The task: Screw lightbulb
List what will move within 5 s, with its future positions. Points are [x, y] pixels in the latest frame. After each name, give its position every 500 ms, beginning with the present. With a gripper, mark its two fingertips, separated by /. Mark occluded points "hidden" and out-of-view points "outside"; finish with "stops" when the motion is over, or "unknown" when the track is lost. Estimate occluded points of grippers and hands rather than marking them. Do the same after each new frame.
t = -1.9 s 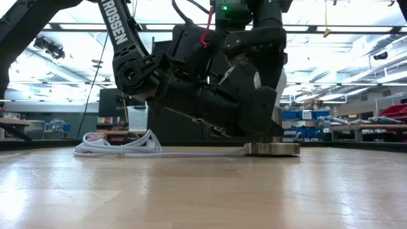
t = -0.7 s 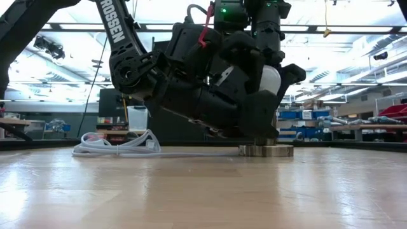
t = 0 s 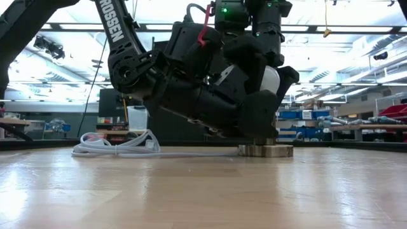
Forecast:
robot's right gripper: [255, 101]/[275, 110] [253, 88]/[273, 100] [254, 83]/[275, 95] [257, 71]/[274, 83] [256, 54]/[272, 68] [281, 38]/[265, 55] [292, 51]/[255, 55] [287, 67]/[249, 66] [287, 73]/[248, 73] [283, 90]/[245, 88] [278, 95]/[245, 93]

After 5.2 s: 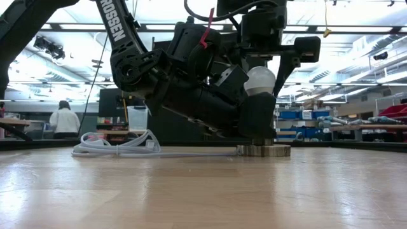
robot's right gripper: [276, 95]/[245, 93] [277, 96]/[245, 95] [277, 96]/[245, 96] [278, 104]/[246, 103] [277, 104]/[246, 103] [277, 104]/[247, 103] [277, 104]/[247, 103] [275, 104]/[249, 103] [275, 104]/[249, 104] [275, 104]/[251, 104] [272, 102]/[251, 104]

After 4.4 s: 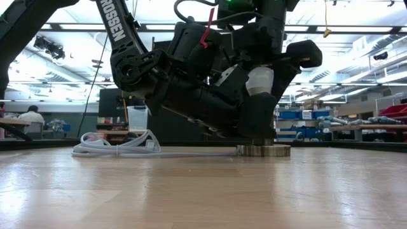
robot's right gripper: [275, 104]/[250, 104] [273, 103]/[251, 104] [268, 101]/[254, 105] [264, 100]/[259, 106] [260, 99]/[264, 106] [260, 99]/[270, 107] [258, 98]/[266, 107] [263, 98]/[267, 109] [263, 92]/[262, 102] [277, 94]/[268, 102] [285, 99]/[263, 101]

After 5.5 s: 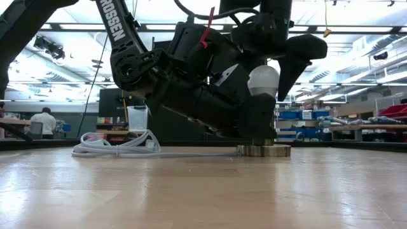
robot's right gripper: [283, 99]/[252, 97] [282, 98]/[246, 95] [284, 98]/[246, 95] [280, 96]/[247, 94] [279, 96]/[246, 95] [280, 102]/[248, 100] [276, 102]/[249, 101] stops

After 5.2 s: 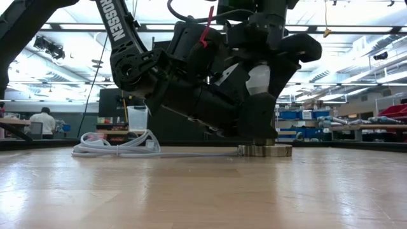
robot's right gripper: [273, 100]/[251, 102] [269, 98]/[253, 103] [266, 103]/[256, 108] [262, 103]/[255, 109] [258, 103]/[257, 109] [257, 103]/[261, 110] [256, 104]/[263, 110] [255, 92]/[256, 101] [252, 68]/[252, 81] [265, 25]/[263, 39] [291, 70]/[290, 80]

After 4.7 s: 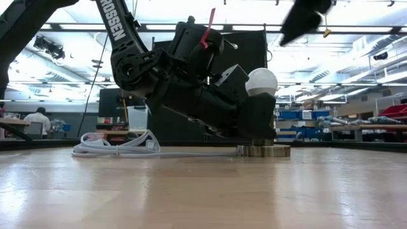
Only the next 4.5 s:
white lightbulb: [261, 90] [261, 90] [261, 90] [261, 90] [264, 90] [268, 89] [270, 88] [273, 87] stops
metal lamp base with socket: [263, 137] [263, 137] [263, 137] [263, 137] [266, 137] [270, 138] [273, 138] [275, 138] stops
robot's left gripper: [259, 135]/[272, 136] [259, 135]/[272, 136] [259, 135]/[272, 136] [259, 135]/[272, 136] [265, 138]/[277, 139] [266, 140]/[279, 140] [271, 140]/[283, 141] stops
robot's right gripper: [282, 31]/[280, 44] [287, 87]/[286, 96] [263, 93]/[265, 100] [258, 100]/[253, 106] [269, 105]/[256, 112] [277, 97]/[261, 102] [277, 93]/[257, 99] [277, 86]/[252, 93] [271, 87]/[245, 93] [268, 92]/[250, 96]

